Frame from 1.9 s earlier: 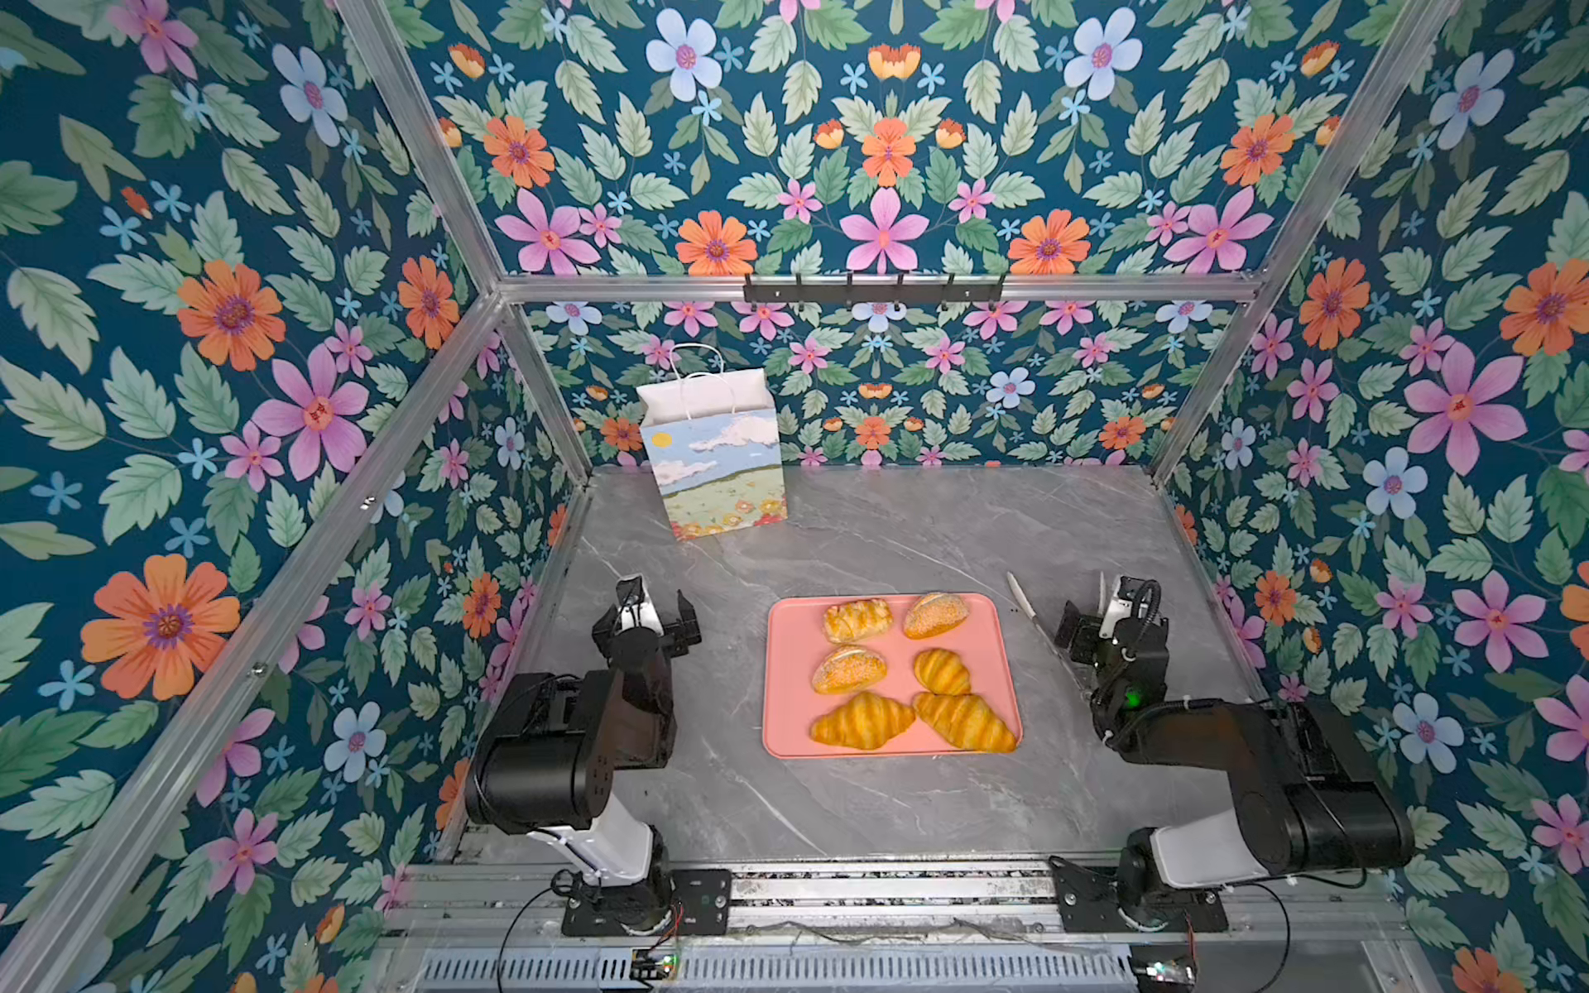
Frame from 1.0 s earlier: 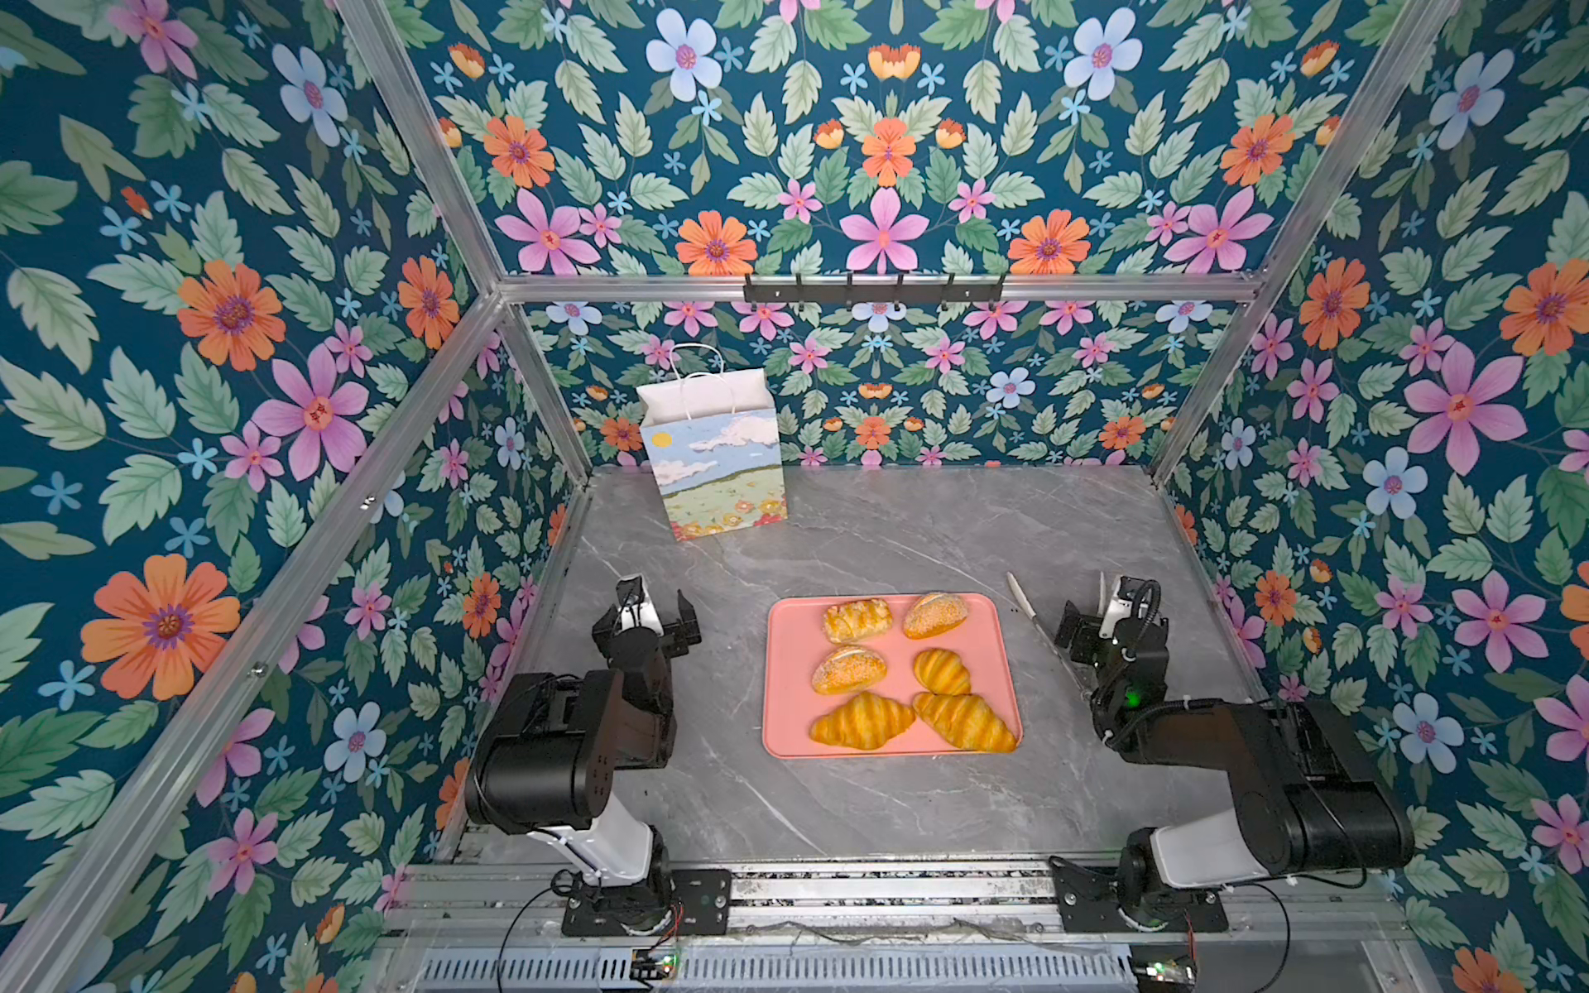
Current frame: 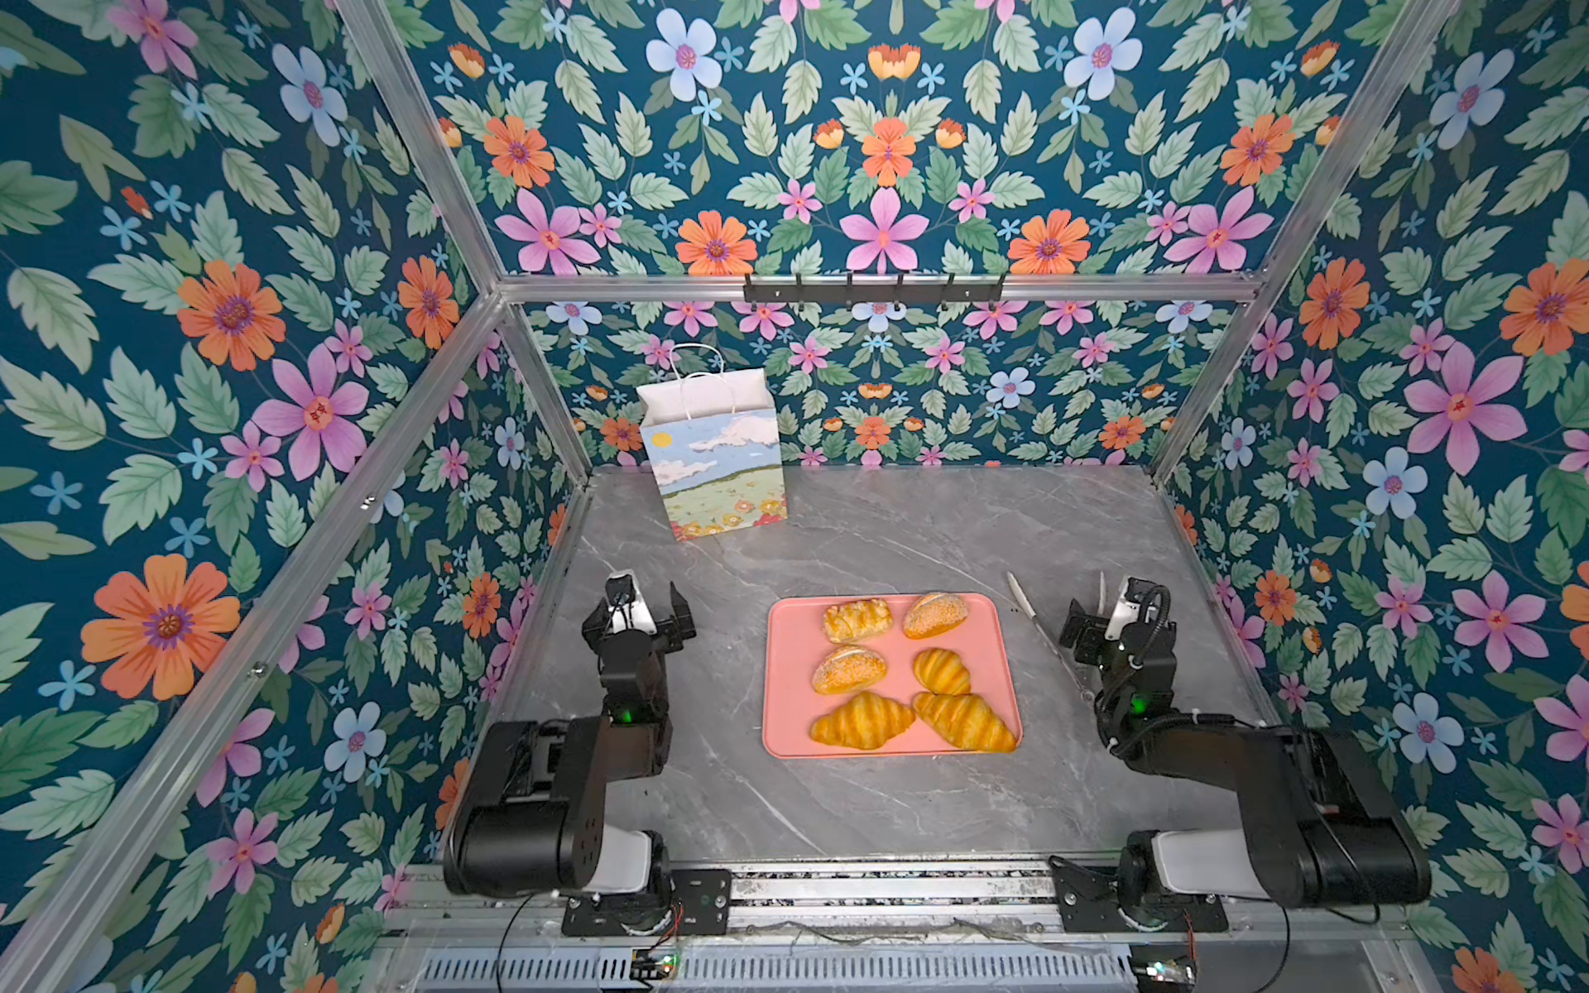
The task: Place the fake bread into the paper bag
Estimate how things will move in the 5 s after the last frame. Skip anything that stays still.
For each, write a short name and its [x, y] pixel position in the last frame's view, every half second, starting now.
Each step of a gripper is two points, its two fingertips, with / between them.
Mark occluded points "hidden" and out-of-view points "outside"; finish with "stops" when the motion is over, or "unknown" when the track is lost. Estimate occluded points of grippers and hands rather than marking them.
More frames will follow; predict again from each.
printed paper bag: [713, 454] [713, 454] [713, 454] [713, 454] [713, 454] [710, 457] [708, 459] [705, 462] [774, 469] [823, 483] [859, 499]
robot's left gripper: [603, 604]/[665, 589] [563, 517]/[622, 484] [577, 422]/[632, 393] [594, 416]/[641, 393] [611, 416]/[649, 399] [619, 413]/[640, 405] [627, 409]/[631, 407] [633, 406]/[633, 406] [703, 419]/[703, 419] [765, 432]/[765, 432] [792, 445]/[792, 445]
robot's right gripper: [1075, 604]/[1138, 617] [1095, 519]/[1156, 542] [1003, 559]/[1043, 574] [977, 586]/[1019, 597] [973, 588]/[1015, 600] [973, 591]/[1014, 604] [974, 589]/[1017, 603] [977, 591]/[1020, 605] [983, 590]/[1027, 602] stops

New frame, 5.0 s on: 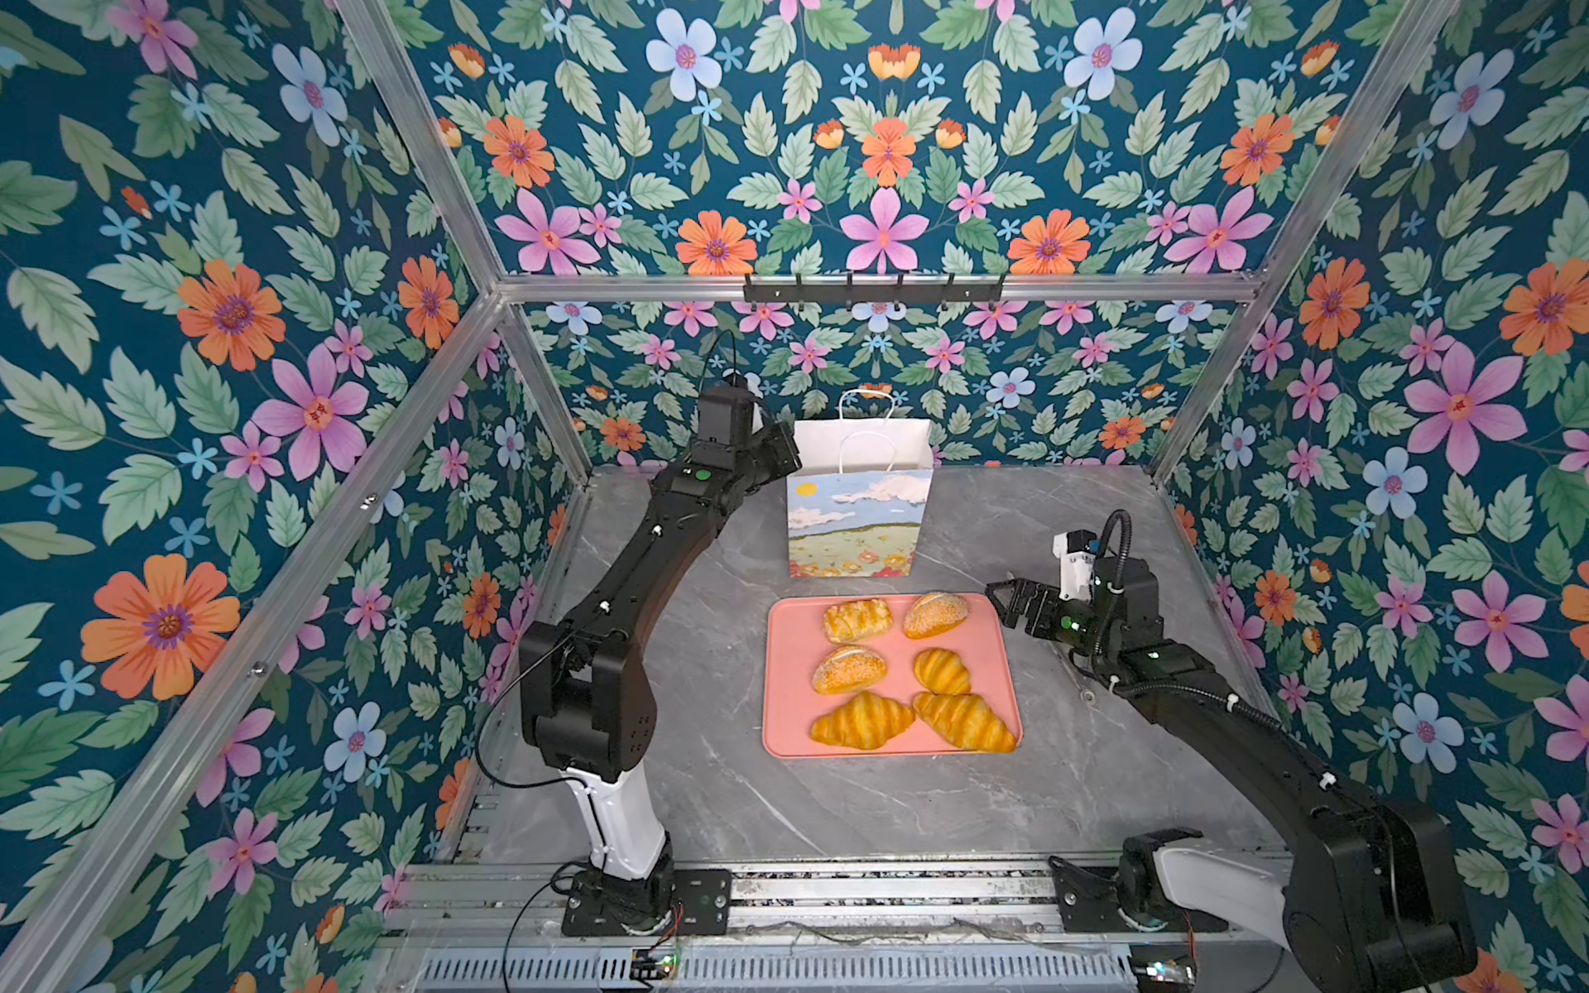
robot's left gripper: [792, 445]/[792, 445] [800, 449]/[800, 449] [780, 442]/[803, 432] [723, 430]/[761, 418] [668, 518]/[722, 509] [688, 520]/[741, 515] stops
robot's right gripper: [988, 588]/[1033, 599] [988, 588]/[1033, 599] [987, 587]/[1033, 598] [1003, 577]/[1052, 591] [1040, 633]/[1101, 655] [1045, 659]/[1109, 674] [1056, 643]/[1117, 659] [1047, 646]/[1107, 658] [1046, 646]/[1101, 657] [1055, 640]/[1090, 647] [1050, 635]/[1090, 643]

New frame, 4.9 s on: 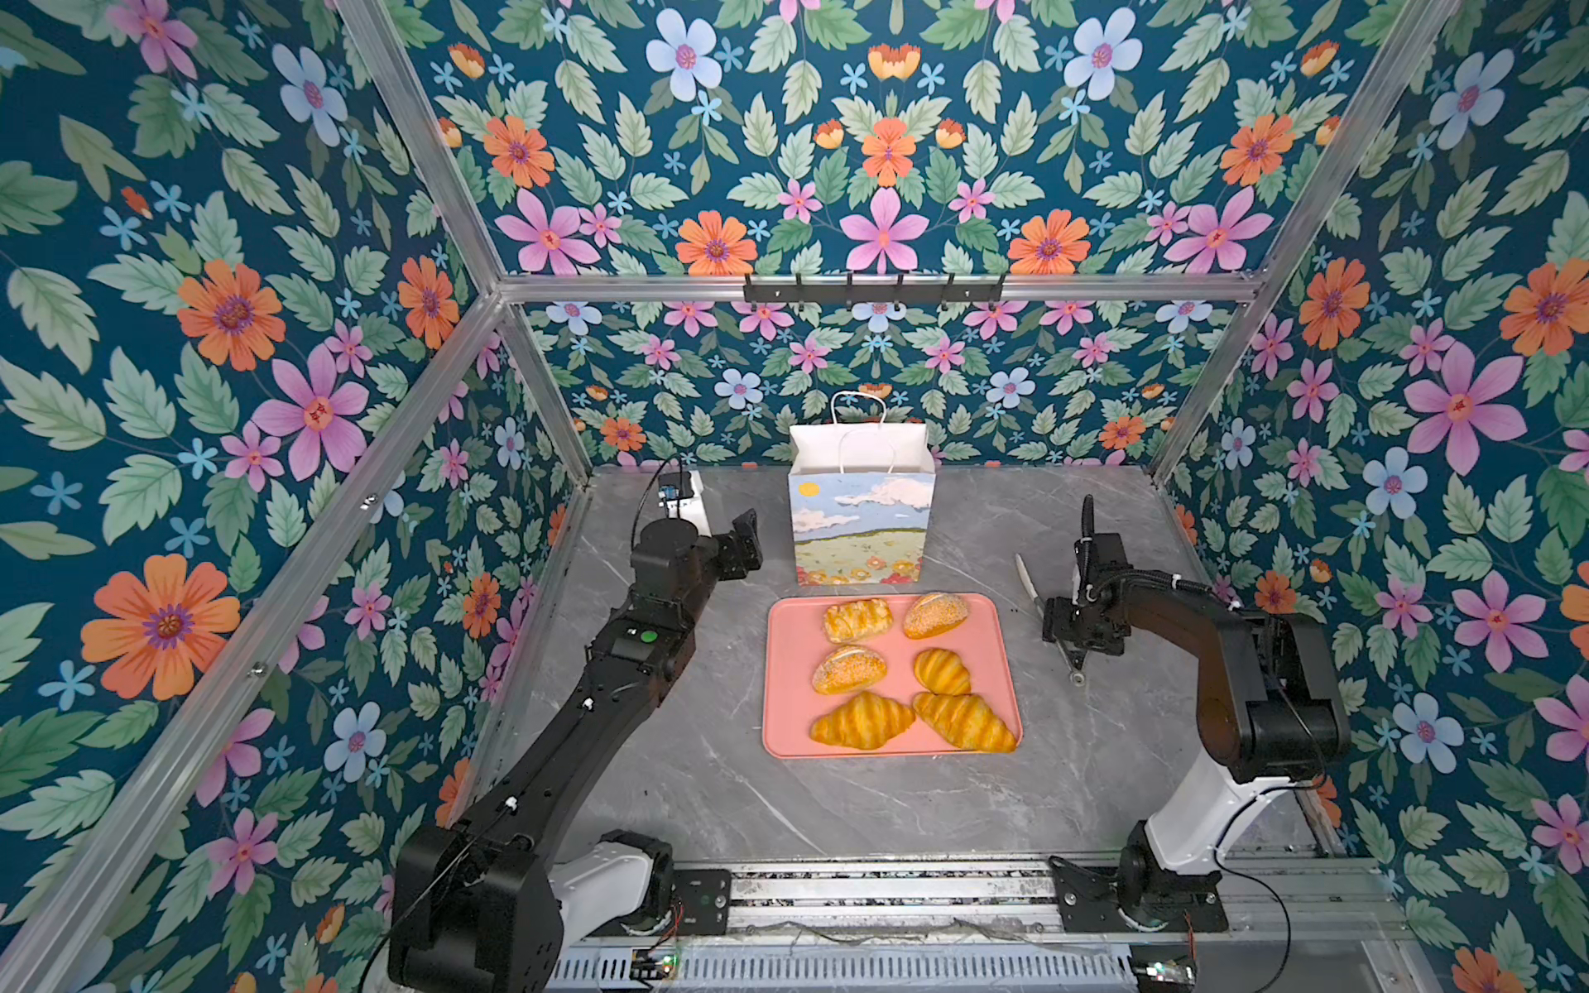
metal tongs with white tips: [1060, 613] [1062, 617] [1063, 609] [1056, 599] [1025, 616] [1004, 641] [984, 667] [975, 675] [969, 686] [963, 695] [961, 700]
robot's left gripper: [697, 520]/[749, 513] [698, 516]/[749, 509] [693, 507]/[747, 504] [754, 486]/[801, 504] [908, 524]/[931, 579] [954, 602]/[953, 654] [957, 635]/[948, 679] [959, 646]/[952, 672] [951, 631]/[939, 663] [950, 646]/[941, 667] [942, 654]/[937, 670]
robot's right gripper: [1047, 635]/[1091, 643] [1058, 634]/[1081, 639] [1051, 643]/[1065, 647] [1052, 610]/[1066, 614] [1018, 638]/[1029, 641] [973, 690]/[982, 690] [960, 697]/[968, 698] stops

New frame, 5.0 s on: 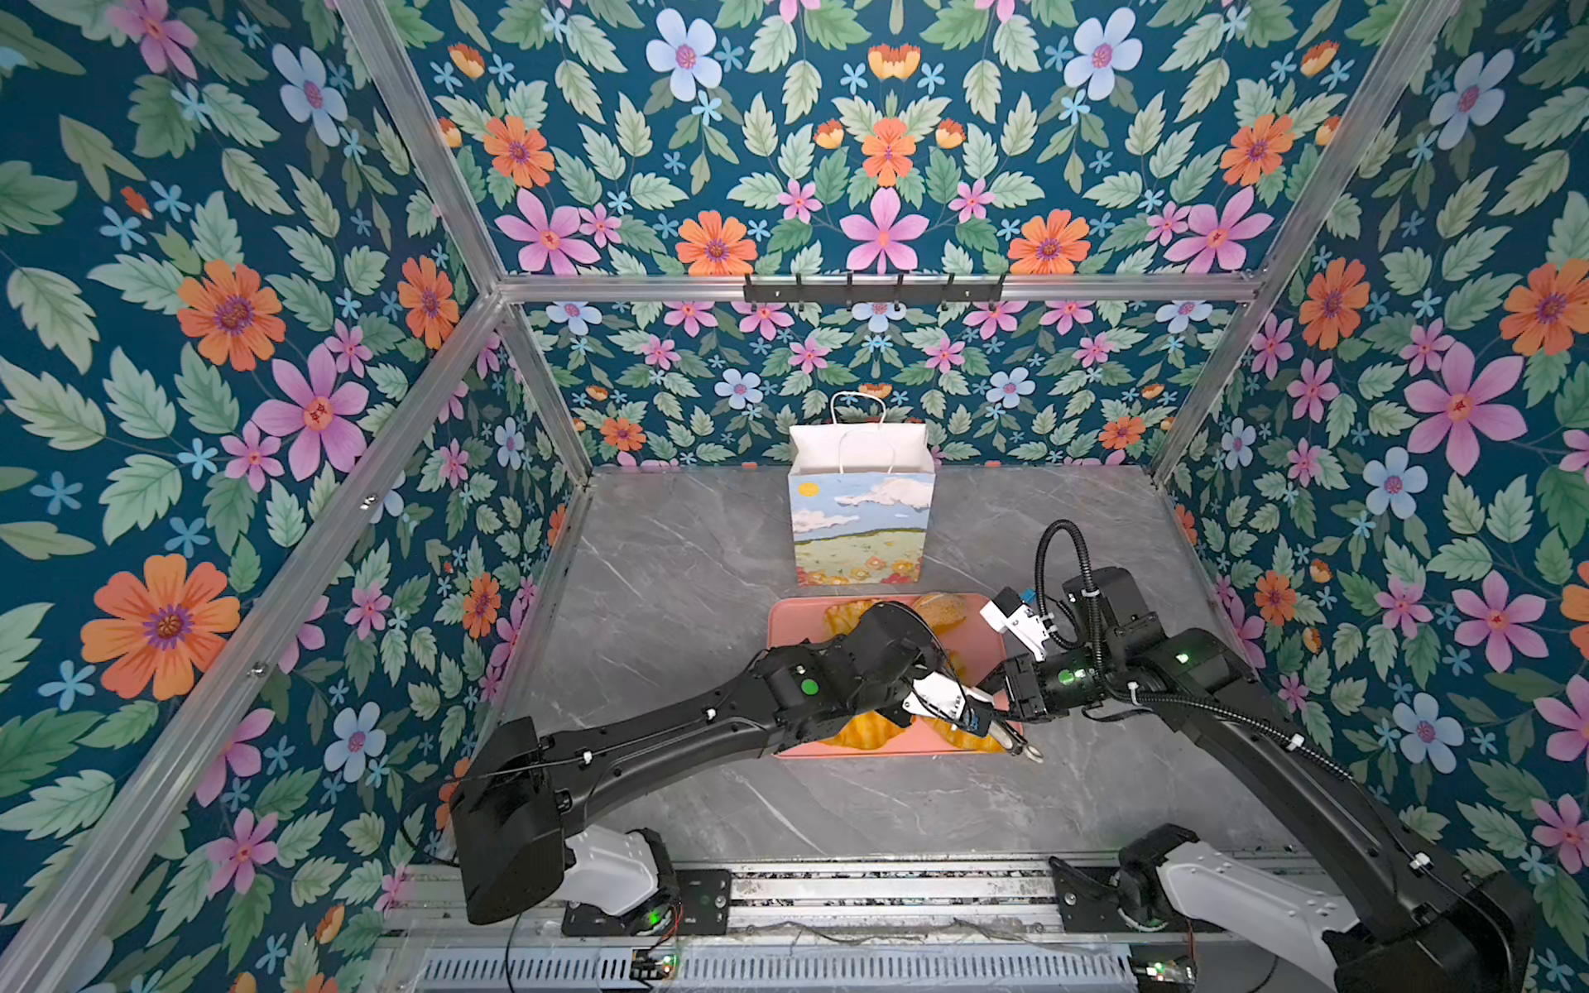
metal tongs with white tips: [961, 700] [963, 702] [963, 697] [963, 695] [963, 695] [963, 695] [970, 691] [992, 679] [1014, 667] [1017, 666] [1006, 676]
robot's left gripper: [942, 654]/[937, 670] [939, 649]/[935, 666] [931, 651]/[929, 668] [924, 654]/[922, 671] [921, 656]/[920, 674] [919, 655]/[918, 672] [918, 645]/[918, 670] [888, 598]/[907, 652] [791, 526]/[851, 566] [714, 524]/[778, 528] [725, 525]/[779, 524]
robot's right gripper: [959, 705]/[968, 706] [960, 706]/[970, 705] [959, 702]/[969, 701] [957, 700]/[968, 698] [957, 701]/[969, 698] [959, 700]/[966, 698] [959, 699]/[966, 697] [977, 686]/[986, 684] [1013, 666]/[1026, 665] [1024, 681]/[1039, 678] [1007, 692]/[1027, 684]

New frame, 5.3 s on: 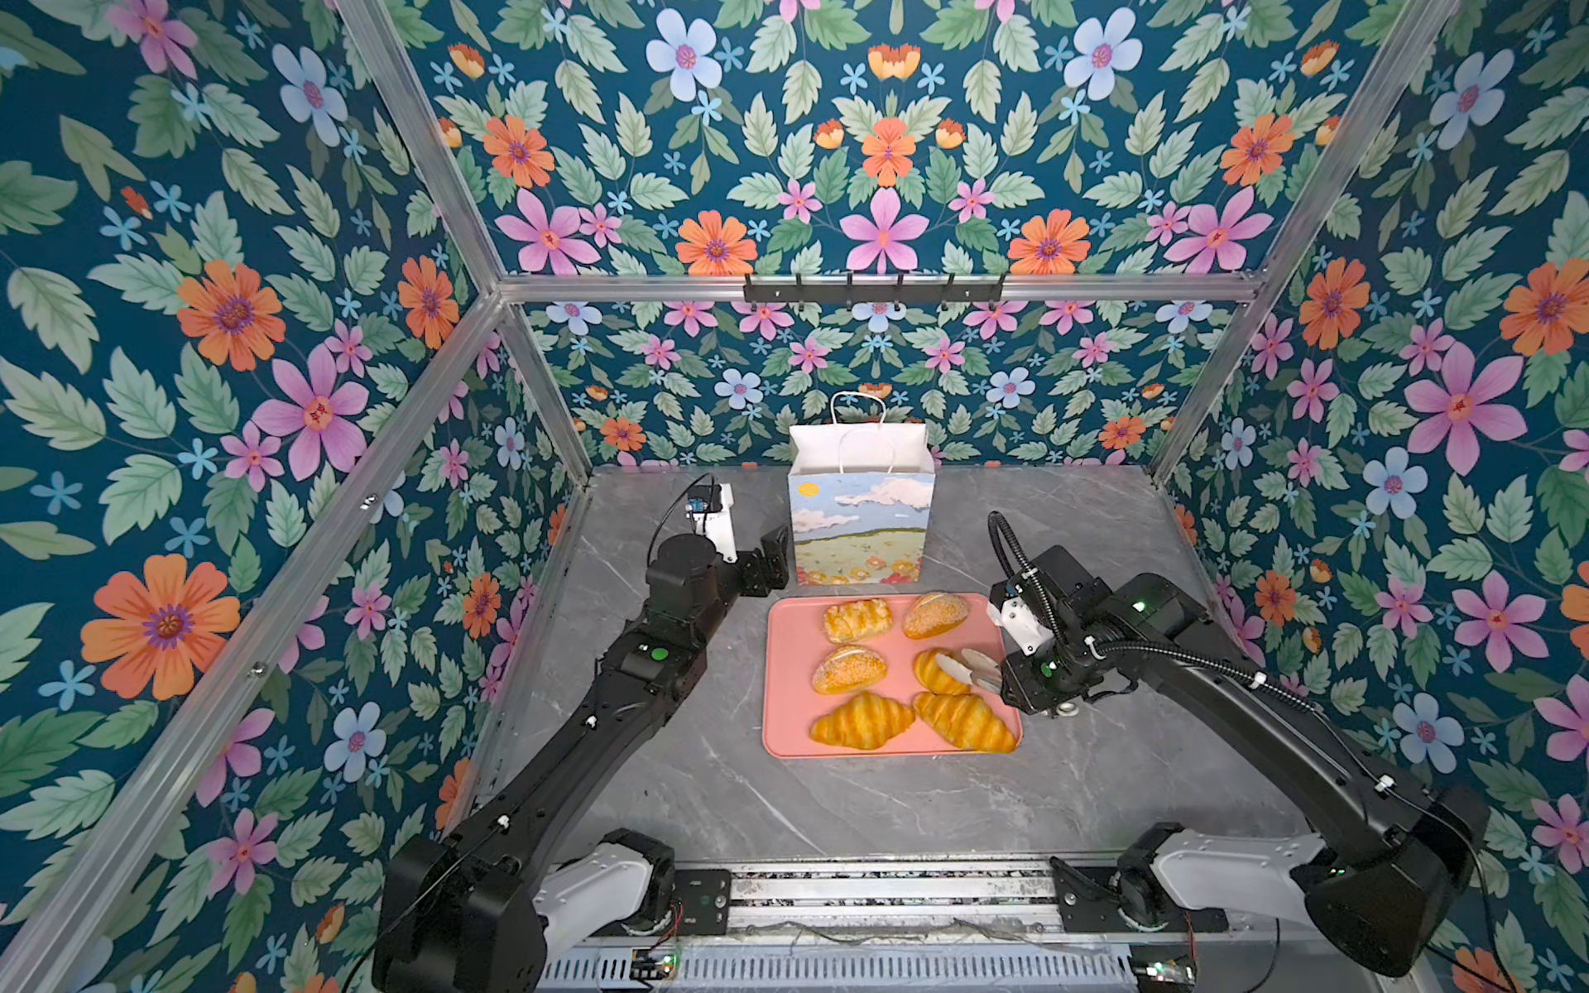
metal tongs with white tips: [1003, 680] [993, 685] [986, 685] [982, 685] [980, 685] [979, 683] [984, 665] [1001, 611] [1032, 526] [1014, 465] [980, 449]
small striped croissant: [941, 670] [941, 670] [941, 670] [941, 670] [941, 670] [940, 668] [934, 639] [946, 571] [983, 478] [957, 416] [916, 405]
robot's left gripper: [727, 528]/[781, 528] [729, 535]/[782, 535] [732, 536]/[784, 537] [734, 538]/[786, 539] [734, 538]/[786, 539] [734, 538]/[786, 539] [732, 527]/[784, 528] [742, 488]/[792, 485] [745, 451]/[786, 440] [769, 456]/[805, 450] [775, 456]/[808, 453]
robot's right gripper: [1005, 698]/[1027, 689] [997, 702]/[1023, 687] [992, 703]/[1019, 687] [991, 704]/[1019, 687] [987, 705]/[1014, 688] [988, 704]/[1010, 690] [990, 685]/[1010, 674] [1019, 621]/[1040, 612] [1053, 538]/[1075, 534] [1025, 481]/[1046, 474] [987, 456]/[1004, 446]

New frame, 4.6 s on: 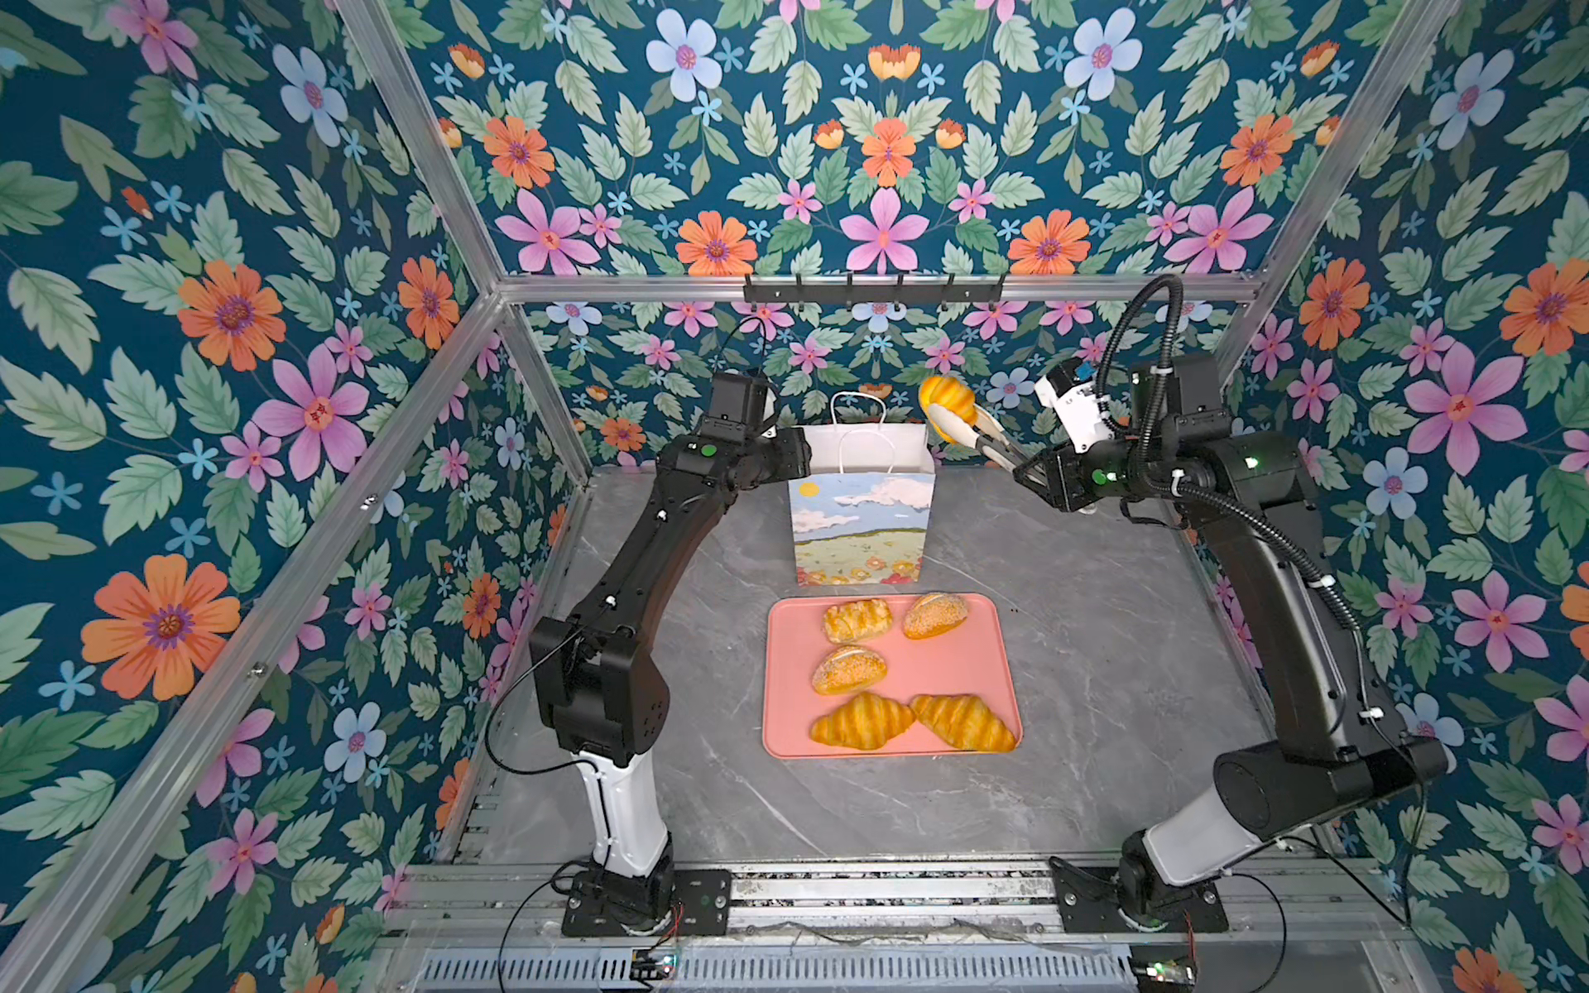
metal tongs with white tips: [1008, 454] [973, 447] [951, 446] [955, 448] [964, 450] [972, 452] [971, 456] [965, 461] [957, 466] [949, 469] [961, 478]
small striped croissant: [948, 405] [908, 405] [882, 412] [884, 415] [891, 416] [897, 419] [896, 428] [893, 437] [889, 445] [883, 453] hidden
robot's left gripper: [772, 457]/[807, 452] [777, 456]/[809, 453] [777, 453]/[809, 449] [779, 456]/[809, 452] [780, 454]/[808, 451] [799, 451]/[807, 450] [809, 450]/[812, 450] stops
robot's right gripper: [1019, 473]/[1039, 465] [981, 452]/[998, 442] [967, 464]/[980, 452] [965, 467]/[978, 454] [978, 464]/[991, 451] [995, 470]/[1008, 458] [990, 477]/[1001, 463] [988, 475]/[999, 461] [984, 481]/[993, 468] stops

